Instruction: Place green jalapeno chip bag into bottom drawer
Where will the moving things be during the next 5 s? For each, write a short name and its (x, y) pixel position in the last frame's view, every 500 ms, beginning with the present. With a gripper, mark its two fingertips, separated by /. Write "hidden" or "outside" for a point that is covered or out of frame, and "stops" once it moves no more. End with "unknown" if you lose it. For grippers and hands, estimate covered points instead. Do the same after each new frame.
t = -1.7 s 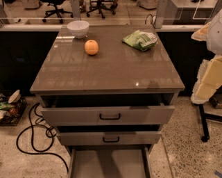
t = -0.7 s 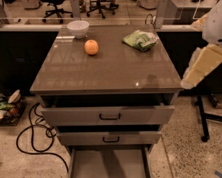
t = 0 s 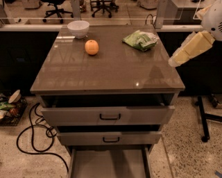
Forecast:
robot gripper: (172, 63)/(197, 14) (170, 61)/(196, 11) (165, 57)/(193, 9) (149, 42)/(170, 14) (140, 36)/(158, 17) (136, 36)/(153, 20) (135, 36)/(151, 22) (132, 40)/(146, 27) (132, 43)/(143, 31) (134, 45)/(142, 33) (136, 44)/(142, 35)

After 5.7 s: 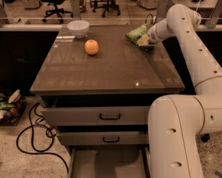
green jalapeno chip bag: (142, 38) (142, 38) (142, 38) (143, 33) (146, 20) (153, 9) (164, 3) (180, 13) (194, 35) (196, 58) (195, 66)
robot gripper: (138, 43)/(142, 38) (138, 43)/(142, 38) (139, 43)/(143, 38) (140, 39)/(144, 33) (143, 26)/(147, 20) (149, 13)/(153, 6) (159, 7)/(163, 0) (175, 19)/(180, 10) (190, 43)/(195, 32) (192, 65)/(197, 54) (192, 73)/(197, 62)

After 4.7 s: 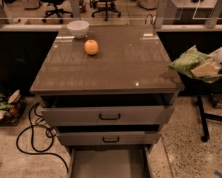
green jalapeno chip bag: (196, 65) (195, 66) (198, 82) (202, 105) (200, 130) (191, 143) (188, 147) (173, 158) (161, 163) (152, 166) (142, 169)
robot gripper: (193, 72)/(198, 62) (192, 73)/(197, 63) (197, 92)/(201, 80) (204, 119)/(207, 105) (203, 144)/(206, 130) (192, 153)/(196, 140) (188, 156)/(192, 143) (173, 165)/(177, 153) (162, 170)/(165, 159) (152, 173)/(156, 162) (143, 176)/(146, 165)

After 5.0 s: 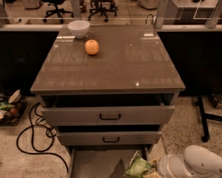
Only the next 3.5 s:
green jalapeno chip bag: (142, 169) (133, 172) (124, 176) (110, 177) (96, 177) (87, 177) stops
robot gripper: (143, 176)/(146, 165) (132, 177)/(135, 170) (121, 177)/(125, 175) (109, 177)/(112, 177) (96, 177)/(100, 177) (88, 177)/(92, 177) (88, 177)/(93, 177) (90, 177)/(96, 177)

